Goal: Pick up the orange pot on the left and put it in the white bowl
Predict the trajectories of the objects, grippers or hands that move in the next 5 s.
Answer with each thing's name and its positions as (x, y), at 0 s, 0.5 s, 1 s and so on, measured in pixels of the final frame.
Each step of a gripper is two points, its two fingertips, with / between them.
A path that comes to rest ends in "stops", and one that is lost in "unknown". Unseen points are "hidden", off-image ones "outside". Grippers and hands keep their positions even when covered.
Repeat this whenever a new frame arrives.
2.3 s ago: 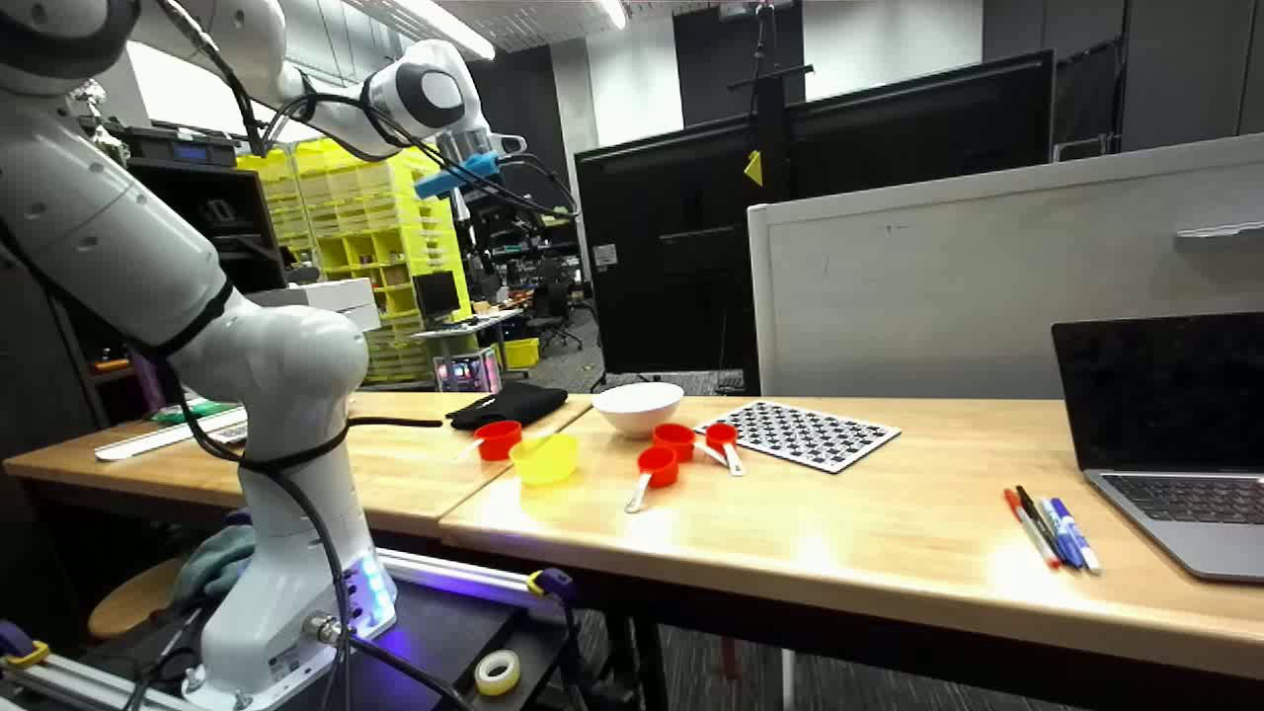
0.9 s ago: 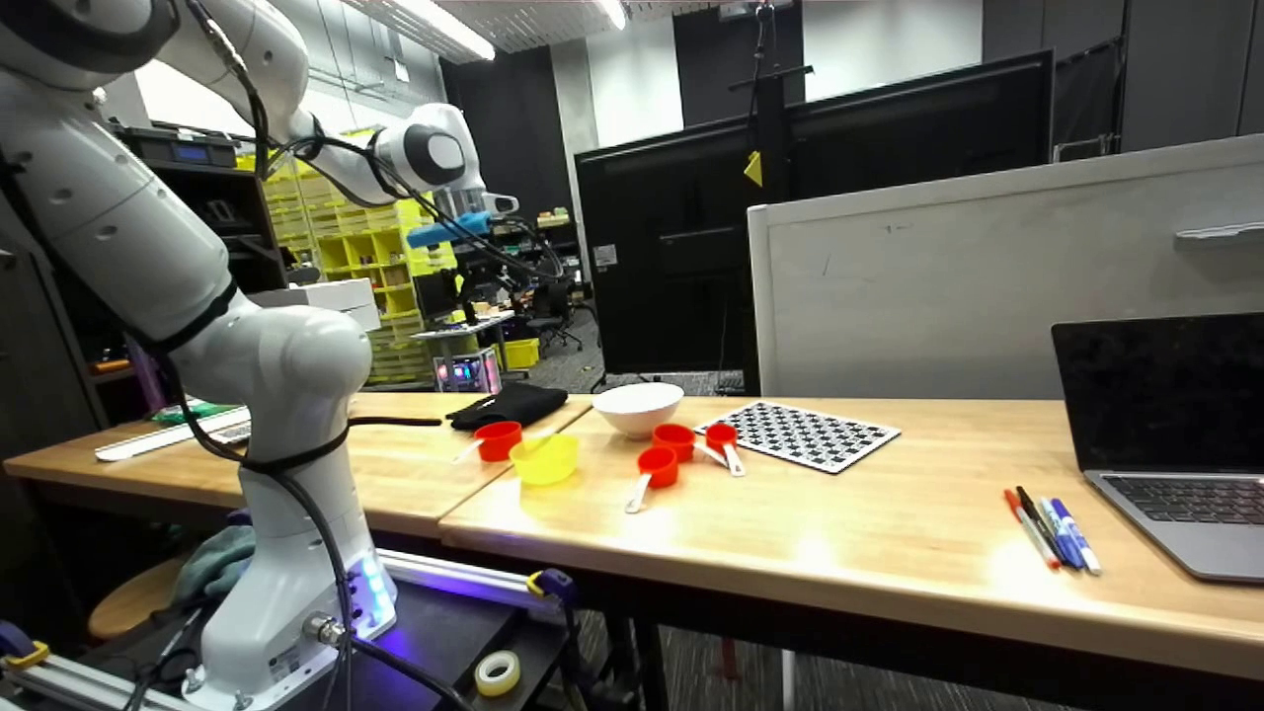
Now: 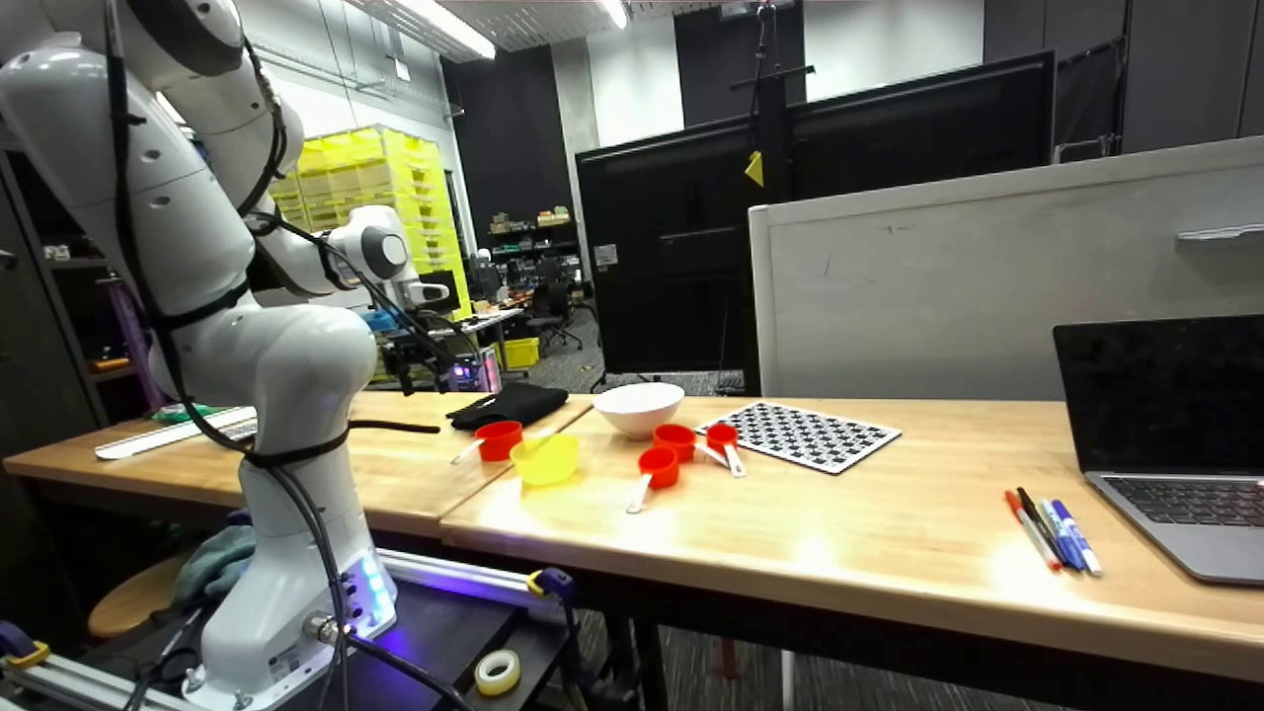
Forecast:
gripper: (445, 392)/(412, 394) (452, 390)/(421, 390) (488, 390)/(455, 388) (488, 408)/(457, 403) (491, 412)/(464, 404) (487, 419)/(465, 408) (483, 424)/(461, 413) (497, 436)/(470, 426) (507, 449)/(477, 437) (510, 455)/(484, 444) (502, 453)/(493, 450)

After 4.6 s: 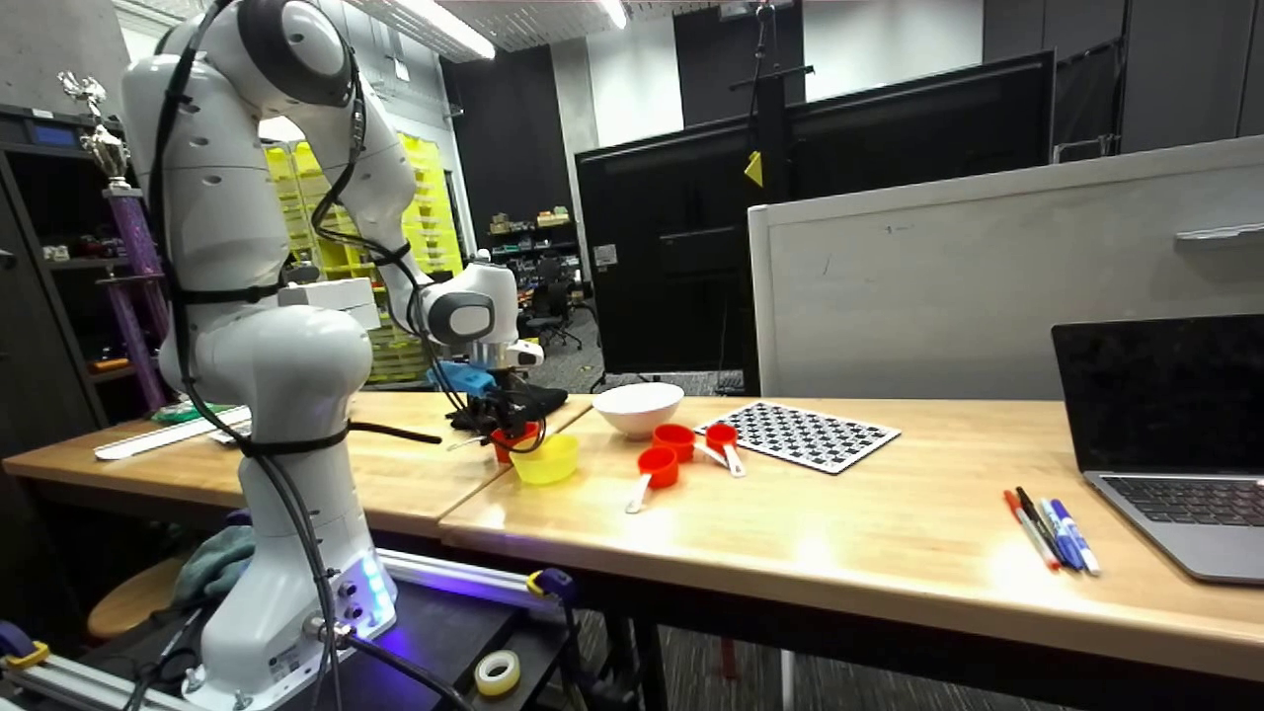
orange measuring cup: (512, 440) (508, 432) (505, 423) (504, 412) (532, 375) (560, 337) (588, 306) (617, 320) (646, 334) (667, 348) (655, 361)
gripper: (510, 454)/(486, 444) (501, 452)/(495, 449) (498, 444)/(495, 443) (491, 418)/(489, 418) (489, 380)/(487, 380) (511, 348)/(509, 348) (575, 313)/(572, 313) (613, 321)/(610, 321) (641, 337)/(637, 337) (653, 354)/(649, 354) (643, 366)/(640, 366)

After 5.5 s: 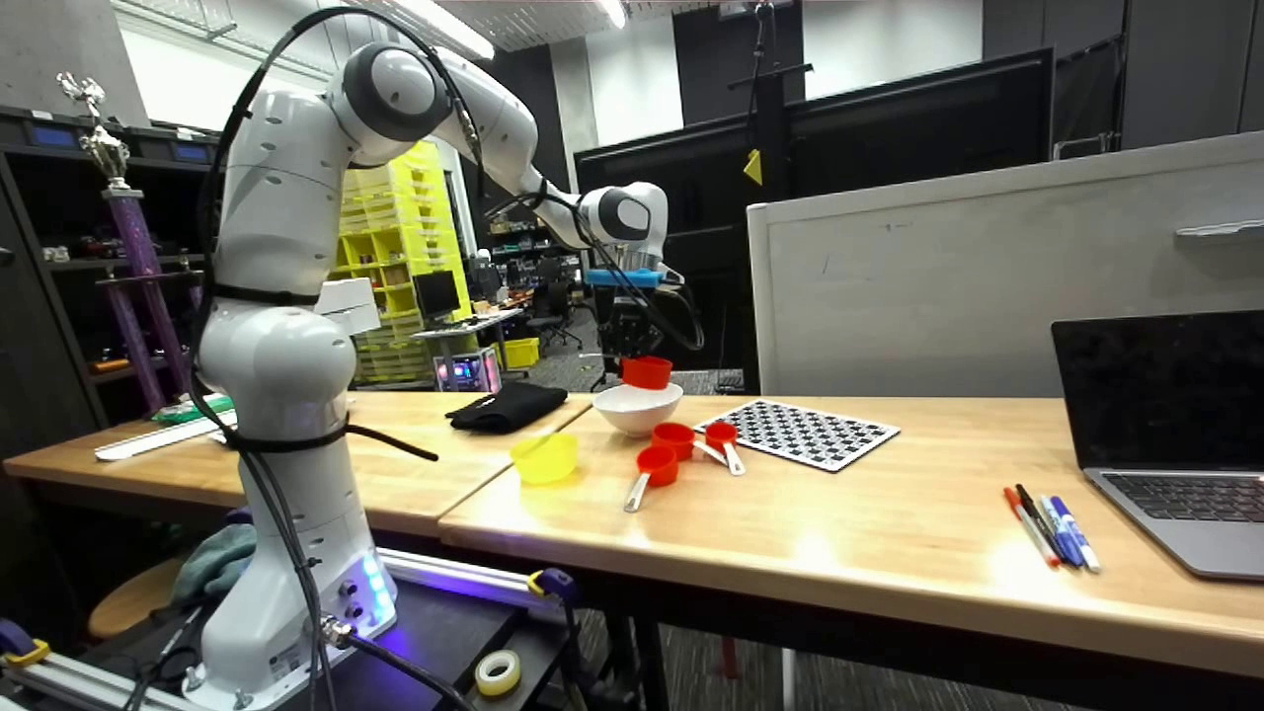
orange measuring cup: (644, 373) (639, 377) (633, 381) (631, 386) (634, 398) (635, 408) stops
gripper: (627, 378)/(624, 378) (611, 396)/(608, 395) (610, 394)/(606, 393) (613, 387)/(609, 387) (623, 385)/(620, 384) (637, 379)/(615, 377) (649, 366)/(607, 362) (647, 352)/(603, 349) (633, 342)/(589, 339) (615, 338)/(572, 335) (592, 343)/(549, 340)

